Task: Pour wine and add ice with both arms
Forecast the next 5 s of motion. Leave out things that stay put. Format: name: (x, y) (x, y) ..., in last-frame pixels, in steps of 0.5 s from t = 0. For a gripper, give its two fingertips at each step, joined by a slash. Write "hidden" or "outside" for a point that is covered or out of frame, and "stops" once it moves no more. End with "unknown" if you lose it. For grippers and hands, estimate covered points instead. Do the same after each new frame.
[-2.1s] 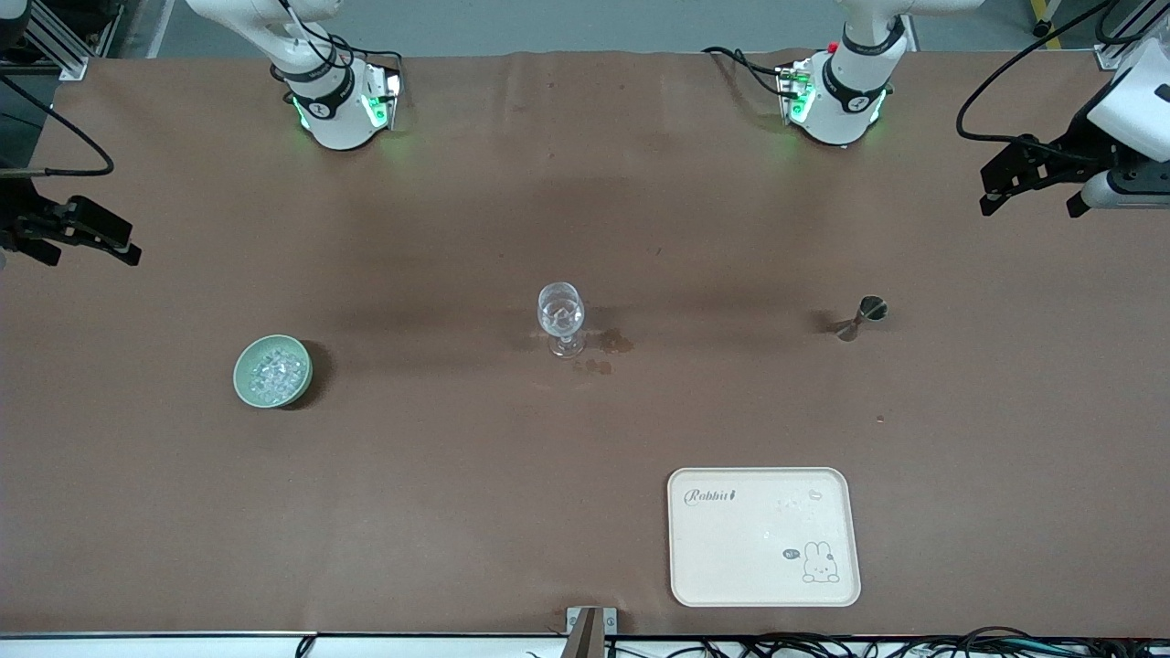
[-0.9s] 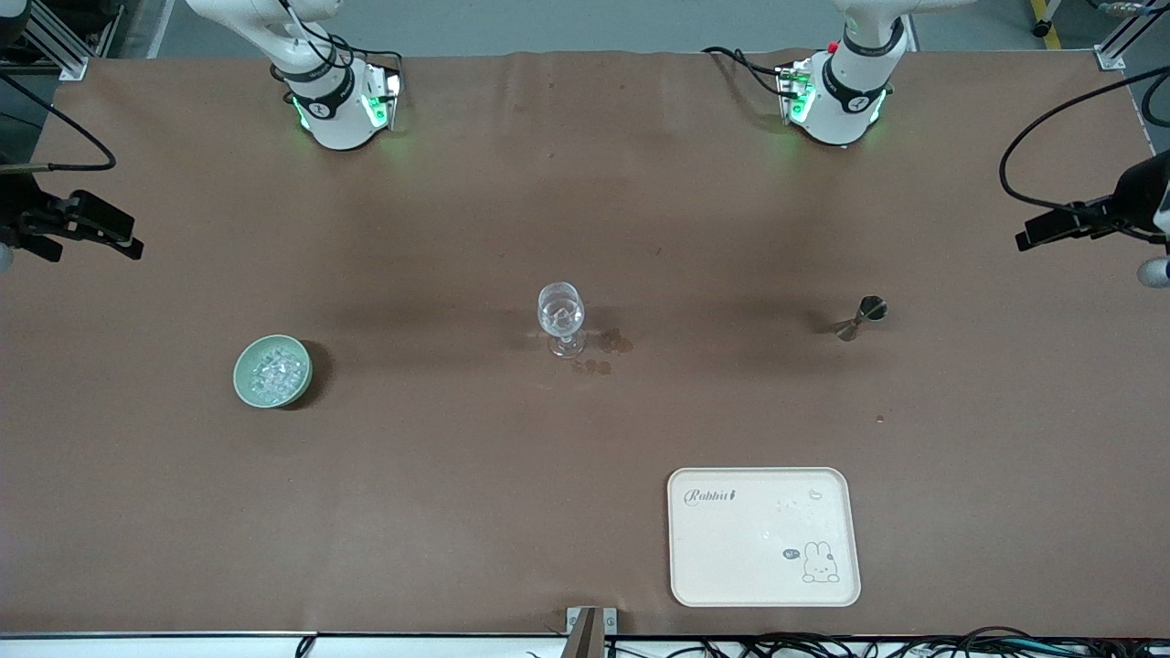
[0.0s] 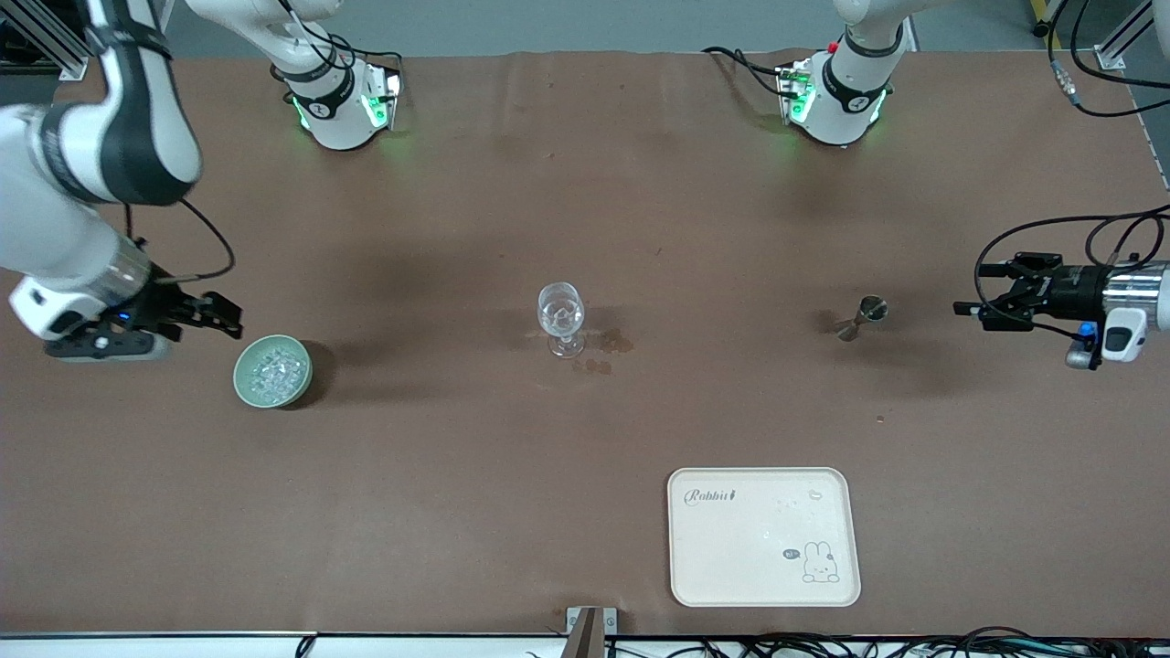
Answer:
metal jigger: (861, 318) (861, 318) (861, 318) (861, 318) (861, 318) (861, 318) (861, 318) (859, 319) (854, 321) (840, 327) (795, 341)
clear ice cube: (282, 371) (282, 371) (282, 371) (282, 371) (282, 371) (270, 370) (213, 361) (137, 335) (111, 292) (98, 271) (104, 272)
robot's left gripper: (955, 307)/(976, 272) (924, 324)/(938, 285) (896, 333)/(907, 295) (881, 336)/(890, 302) (869, 337)/(878, 305) (858, 336)/(867, 306) (854, 331)/(861, 306) (850, 328)/(856, 307) (846, 325)/(848, 316) (829, 335)/(831, 325) (782, 352)/(784, 341)
robot's right gripper: (180, 335)/(237, 333) (231, 353)/(276, 352) (243, 366)/(280, 366) (254, 372)/(289, 372) (257, 371)/(290, 371) (264, 371)/(278, 371) (202, 356)/(218, 356) (114, 313)/(134, 313) (89, 261)/(111, 261) (95, 265)/(116, 265) (99, 265)/(120, 265)

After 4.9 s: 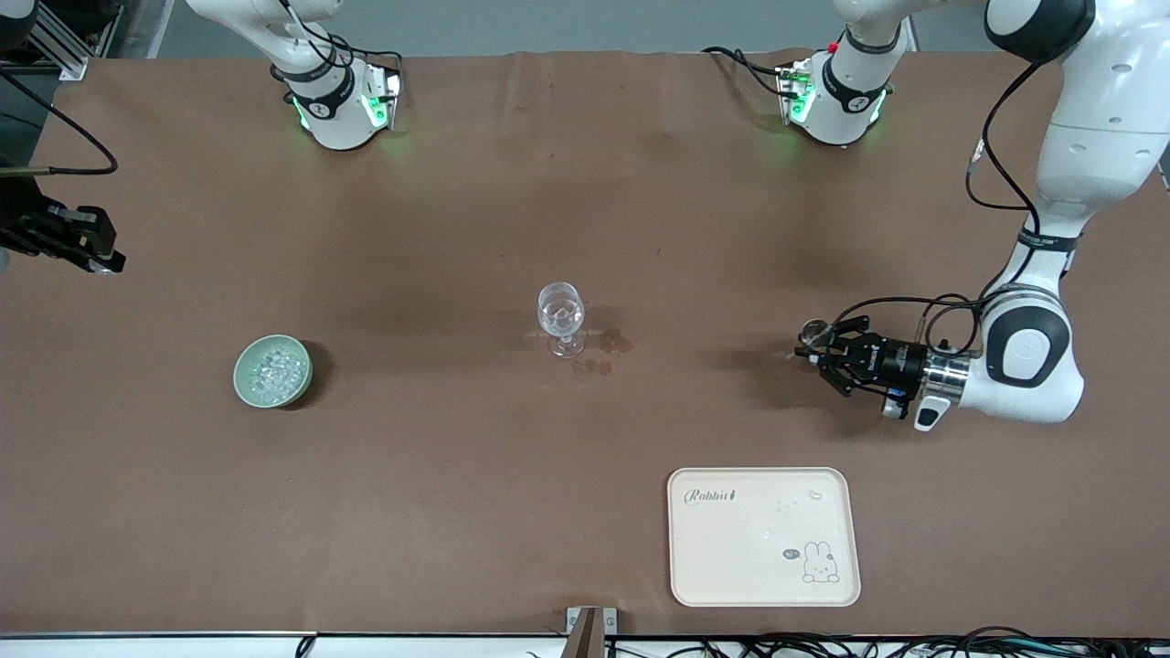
metal jigger: (808, 342) (744, 340) (698, 325) (654, 314) (615, 309) (589, 304) (588, 296) stops
robot's left gripper: (794, 350)/(797, 339) (736, 348)/(739, 336) (688, 337)/(692, 326) (647, 330)/(651, 318) (603, 323)/(606, 311) (585, 319)/(588, 307) (588, 308)/(590, 296) stops

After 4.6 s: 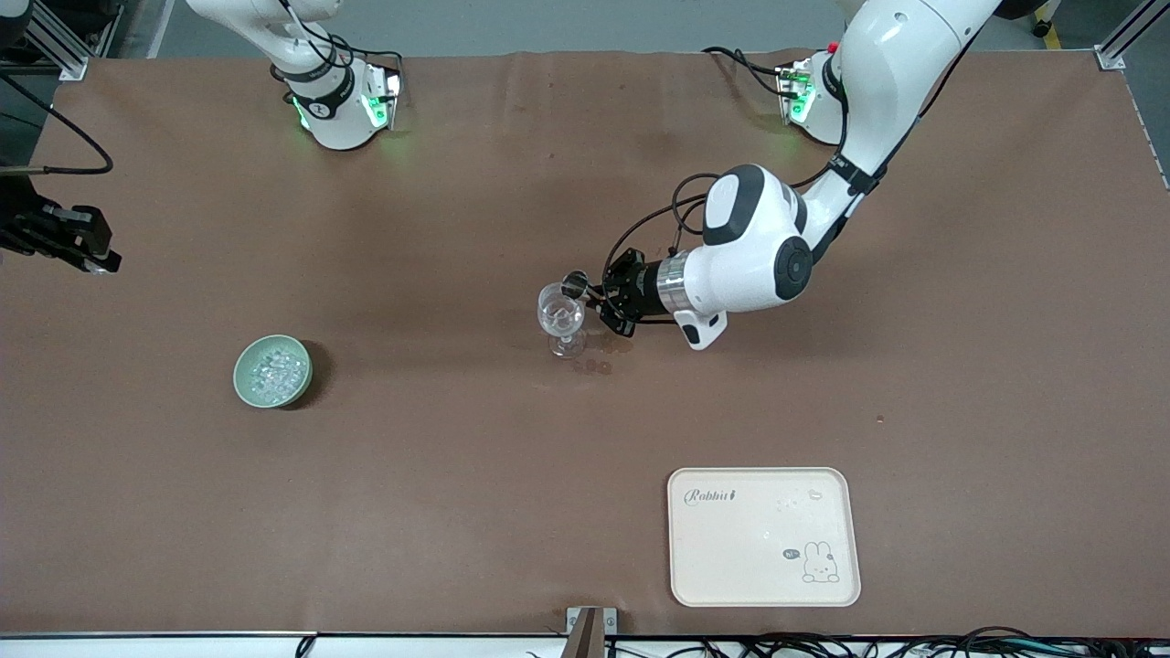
metal jigger: (585, 291) (584, 291) (583, 292) (580, 291) (583, 299) (596, 300) (657, 342) (734, 430) (779, 488) (787, 494) (795, 501)
clear ice cube: (101, 272) (100, 272) (99, 272) (99, 272) (99, 272) (116, 272) (207, 269) hidden hidden hidden hidden
robot's left gripper: (589, 304)/(591, 293) (594, 308)/(595, 297) (590, 306)/(591, 294) (587, 304)/(588, 292) (591, 311)/(592, 299) (592, 308)/(595, 296) (650, 354)/(652, 342) (730, 443)/(728, 429) (778, 508)/(773, 495) (802, 529)/(796, 517) (795, 523)/(789, 511)
robot's right gripper: (94, 265)/(116, 265) (94, 265)/(115, 265) (92, 265)/(114, 265) (92, 265)/(114, 265) (92, 265)/(114, 265) (100, 265)/(121, 265) (233, 261)/(254, 262) (426, 274)/(446, 276) (521, 294)/(539, 294) (551, 295)/(568, 295) (554, 293)/(571, 292)

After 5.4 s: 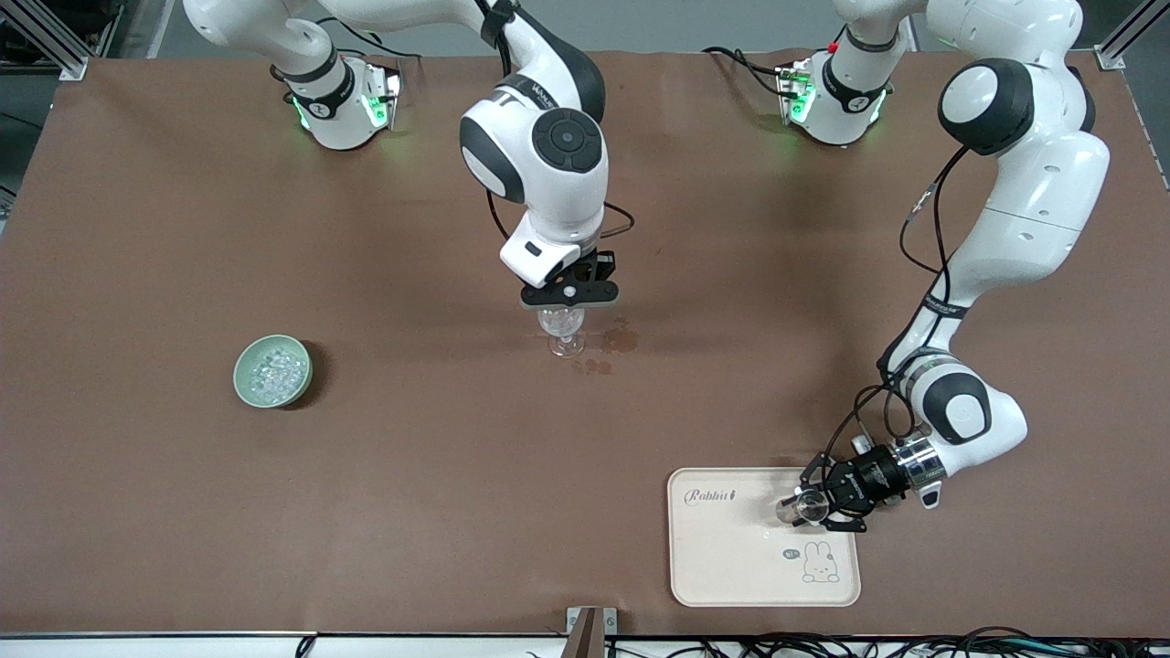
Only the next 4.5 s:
robot's left gripper: (794, 525)/(786, 509) (814, 540)/(787, 490) (858, 507)/(845, 454) (890, 461)/(899, 410) (902, 409)/(934, 366) (904, 331)/(973, 314) (967, 242)/(1047, 242) (955, 199)/(1032, 202) (954, 188)/(1033, 195) (956, 189)/(1035, 195)
robot's right gripper: (550, 291)/(579, 290) (516, 303)/(574, 303) (366, 327)/(430, 341) (226, 310)/(288, 325) (80, 295)/(149, 307) (11, 238)/(94, 249) (50, 221)/(132, 223) (15, 238)/(95, 243) (19, 240)/(97, 241) (38, 243)/(116, 241)

